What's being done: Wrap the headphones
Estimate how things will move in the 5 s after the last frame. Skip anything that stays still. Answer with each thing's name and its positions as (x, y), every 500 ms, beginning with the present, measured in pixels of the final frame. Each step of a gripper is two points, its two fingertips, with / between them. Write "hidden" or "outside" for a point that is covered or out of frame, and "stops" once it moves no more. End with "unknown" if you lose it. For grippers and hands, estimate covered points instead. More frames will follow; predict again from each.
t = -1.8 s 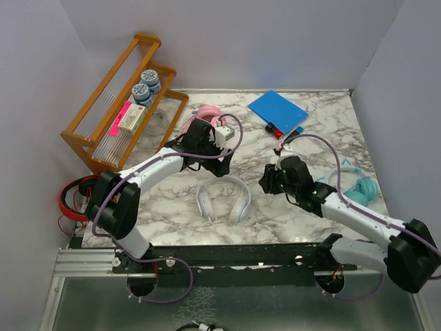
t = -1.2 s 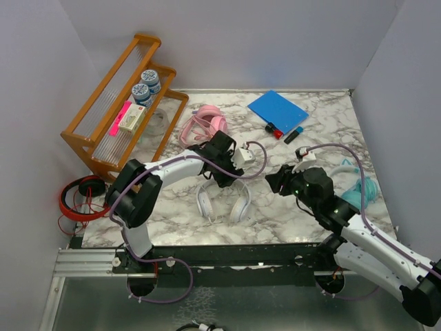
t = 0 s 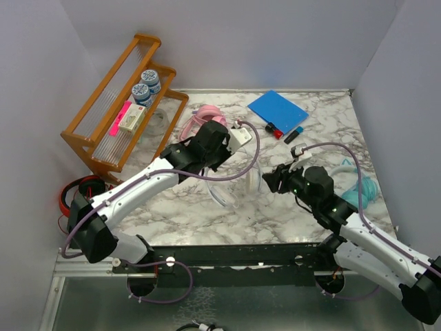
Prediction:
white headphones: (234, 179) (237, 168) (226, 151) (239, 145) (248, 154) (257, 164) (260, 166) (251, 155) (247, 152) (250, 152) (257, 153)
robot's left gripper: (220, 154)/(222, 157) (215, 149)/(218, 151) (194, 144)/(197, 144) (209, 134)/(211, 135) (227, 148)/(229, 149) (233, 149)/(235, 150) (239, 150)/(240, 151) (224, 141)/(226, 142) (230, 145)/(231, 145) (234, 149)/(235, 149) (223, 149)/(233, 150)
robot's right gripper: (262, 174)/(271, 171) (271, 169)/(283, 162) (263, 183)/(275, 176) (245, 196)/(256, 183) (229, 186)/(235, 168) (225, 177)/(231, 159) (246, 167)/(259, 146) (263, 142)/(277, 126) (255, 131)/(260, 110) (247, 129)/(248, 108) (242, 118)/(242, 117)

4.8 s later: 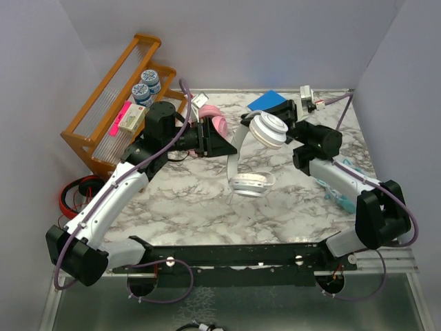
white headphones: (256, 153) (260, 154) (264, 155) (267, 156) (269, 157) (271, 164) (268, 169) (264, 172) (263, 173) stops
robot's left gripper: (232, 149)/(237, 150) (196, 149)/(213, 152) (198, 162)/(212, 172) (221, 162)/(234, 182) (244, 166)/(250, 177) (232, 160)/(232, 160) (243, 131)/(248, 136) (217, 141)/(235, 150) (212, 159)/(224, 165) (232, 171)/(239, 175) (240, 177)/(245, 179)
robot's right gripper: (242, 118)/(242, 116) (245, 118)/(245, 117) (245, 136)/(245, 135) (242, 122)/(241, 121) (244, 122)/(244, 121) (249, 125)/(248, 124) (248, 139)/(248, 138) (253, 137)/(253, 136) (251, 137)/(251, 136) stops

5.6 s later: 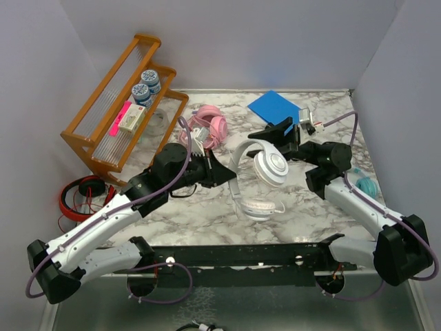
white headphones: (258, 179) (241, 176) (231, 183) (231, 194) (242, 188) (240, 175) (229, 145) (213, 142) (214, 154) (214, 153) (216, 147)
robot's left gripper: (234, 173)/(234, 173) (207, 158)/(208, 158) (203, 164)/(203, 164) (210, 173)/(210, 174) (220, 166)/(221, 166) (223, 156)/(224, 157) (198, 131)/(199, 132) (179, 130)/(180, 130) (185, 145)/(186, 146) (179, 134)/(180, 134) (188, 148)/(189, 148)
robot's right gripper: (247, 152)/(248, 136) (245, 163)/(250, 144) (259, 140)/(279, 134) (236, 142)/(244, 122) (223, 178)/(219, 156) (221, 177)/(221, 174) (229, 182)/(229, 181) (239, 167)/(239, 167) (265, 111)/(266, 111) (263, 152)/(274, 150) (254, 150)/(266, 136)

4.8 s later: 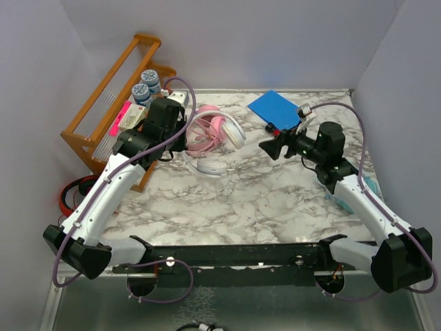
white headphones: (214, 143) (217, 149) (218, 150) (217, 157) (214, 168) (211, 164) (210, 164) (207, 165) (203, 159) (202, 147) (202, 137)
robot's left gripper: (184, 140)/(185, 140) (190, 146)/(191, 146) (190, 148)/(191, 148) (185, 148)/(197, 149) (175, 145)/(201, 149) (175, 161)/(199, 162) (180, 166)/(191, 165) (183, 167)/(185, 167) (176, 163)/(179, 163) (176, 164)/(179, 163) (175, 150)/(178, 149)
robot's right gripper: (260, 145)/(273, 137) (234, 154)/(246, 134) (224, 150)/(240, 131) (231, 143)/(238, 135) (224, 154)/(230, 145) (222, 151)/(229, 143) (221, 151)/(227, 143) (215, 154)/(228, 138) (231, 163)/(248, 146) (241, 174)/(258, 161) (241, 195)/(252, 178)

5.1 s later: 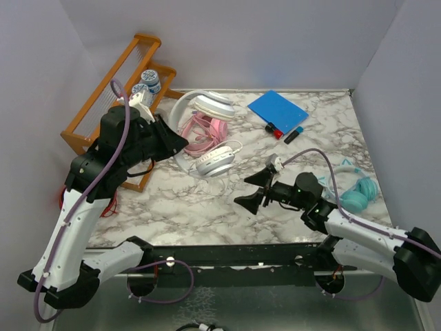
white headphones: (203, 134) (212, 139) (212, 145) (215, 157) (219, 170) (223, 183) (219, 166) (215, 150) (217, 143) (221, 147) (222, 151)
robot's left gripper: (185, 142)/(187, 141) (195, 148)/(197, 147) (193, 153)/(196, 152) (192, 159)/(195, 159) (191, 169)/(194, 169) (199, 176)/(201, 177) (175, 156)/(178, 157) (175, 144)/(178, 144) (183, 138)/(186, 138) (190, 145)/(193, 145) (190, 146)/(193, 147)
robot's right gripper: (234, 199)/(244, 180) (220, 210)/(223, 189) (219, 190)/(219, 190) (234, 148)/(234, 148) (231, 139)/(231, 138) (237, 127)/(238, 127) (242, 132)/(242, 131) (236, 156)/(236, 155) (242, 159)/(246, 144) (237, 140)/(252, 119) (221, 129)/(235, 112)

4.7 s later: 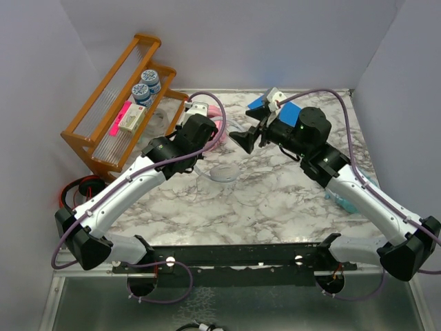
white headphones: (222, 150) (221, 152) (220, 151) (217, 145) (216, 143) (216, 144) (217, 146) (217, 147) (217, 149) (215, 147) (207, 137)
robot's left gripper: (190, 146)/(193, 146) (191, 147)/(194, 147) (189, 147)/(192, 148) (172, 140)/(175, 140) (181, 142)/(184, 142) (186, 145)/(189, 145) (185, 144)/(188, 144) (188, 145)/(191, 146) (187, 144)/(190, 145) (181, 143)/(184, 143) (178, 142)/(181, 142)
robot's right gripper: (230, 132)/(246, 112) (217, 130)/(229, 115) (227, 127)/(230, 123) (240, 133)/(245, 130) (236, 136)/(258, 114) (220, 142)/(238, 118) (223, 138)/(242, 116) (224, 143)/(243, 121) (231, 135)/(239, 127) (234, 137)/(243, 130) (234, 145)/(253, 131)

